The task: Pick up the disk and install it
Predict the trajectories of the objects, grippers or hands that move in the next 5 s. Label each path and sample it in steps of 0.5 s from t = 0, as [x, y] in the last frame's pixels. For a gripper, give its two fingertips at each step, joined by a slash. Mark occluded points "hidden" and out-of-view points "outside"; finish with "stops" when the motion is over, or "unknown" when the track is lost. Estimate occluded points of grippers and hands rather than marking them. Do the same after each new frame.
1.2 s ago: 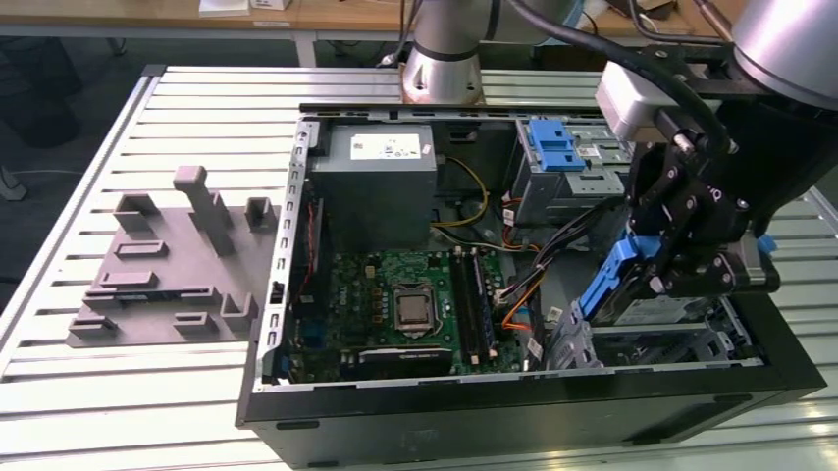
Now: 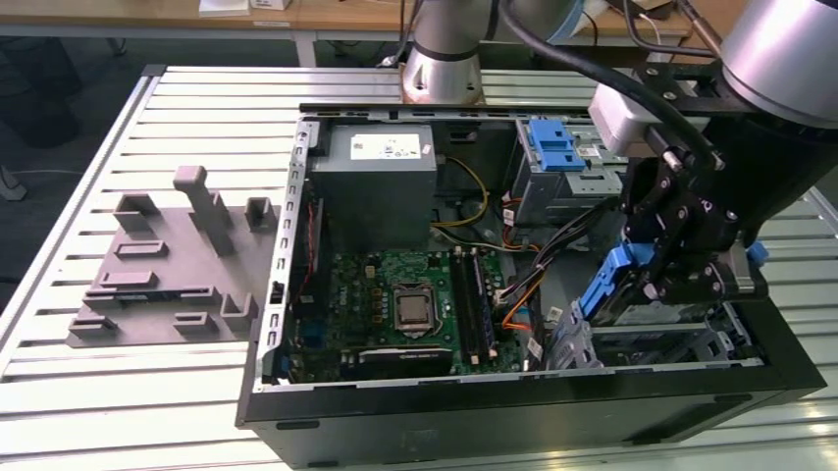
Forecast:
hard disk in blue caddy: [663, 298] [660, 301] [658, 303] [656, 305] [653, 307] [653, 307] [646, 316] [626, 337] stops
gripper: [624, 267]/[636, 296] [622, 269]/[634, 298] [621, 272]/[632, 300] [619, 274]/[630, 302] [618, 275]/[629, 304] [618, 276]/[629, 304] [617, 273]/[630, 307] [617, 272]/[631, 308] [619, 281]/[626, 299] [622, 289]/[623, 291] [623, 290]/[623, 290]

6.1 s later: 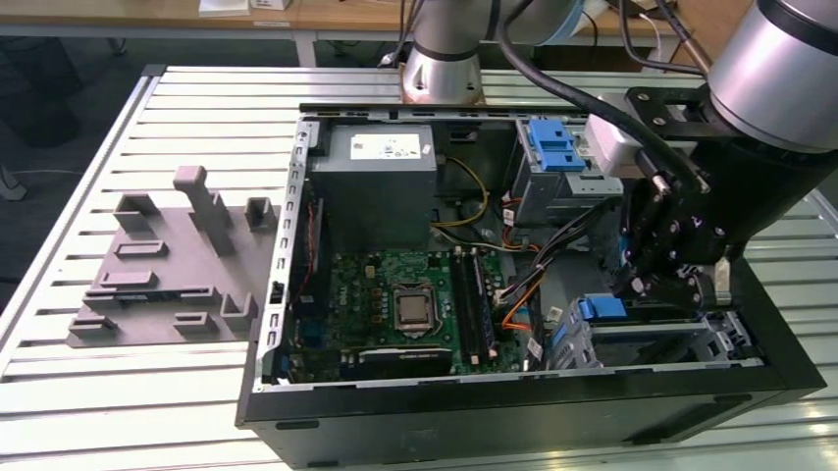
gripper: [626, 290]/[626, 290] [632, 290]/[632, 290] [635, 289]/[635, 290] [636, 288]/[637, 288] [638, 286]/[638, 287] [641, 285]/[641, 286] [646, 284]/[646, 285] [650, 283]/[650, 283] [652, 280]/[652, 281] stops

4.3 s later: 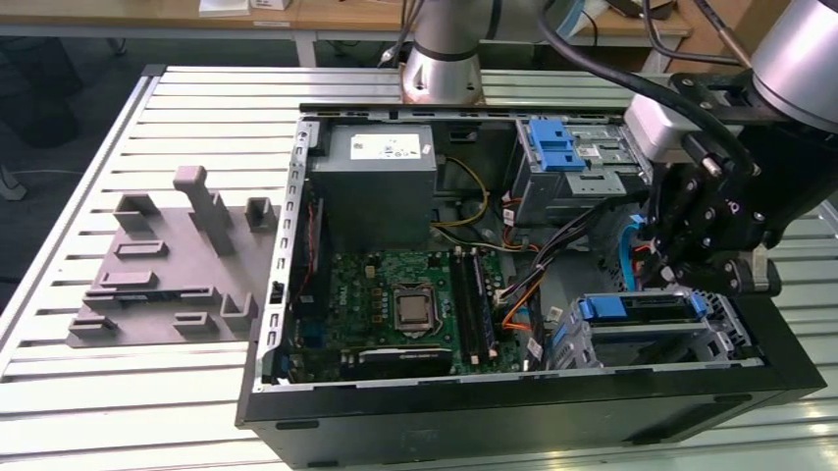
gripper: [653, 280]/[653, 280] [654, 278]/[654, 278] [655, 275]/[655, 275] [655, 268]/[656, 269] [659, 264]/[659, 265] [662, 259]/[662, 260] [663, 254]/[663, 255] [662, 248]/[668, 262] stops

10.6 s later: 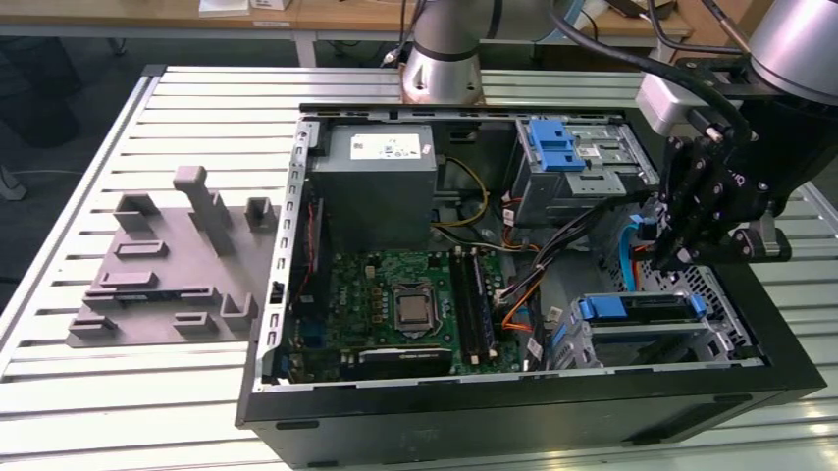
gripper: [664, 253]/[671, 266] [664, 253]/[671, 267] [661, 247]/[674, 272] [660, 243]/[676, 275] [659, 240]/[679, 278] [658, 236]/[681, 280] [657, 233]/[683, 283] [658, 236]/[681, 280] [659, 241]/[678, 277] [661, 245]/[675, 273] [662, 249]/[673, 270]

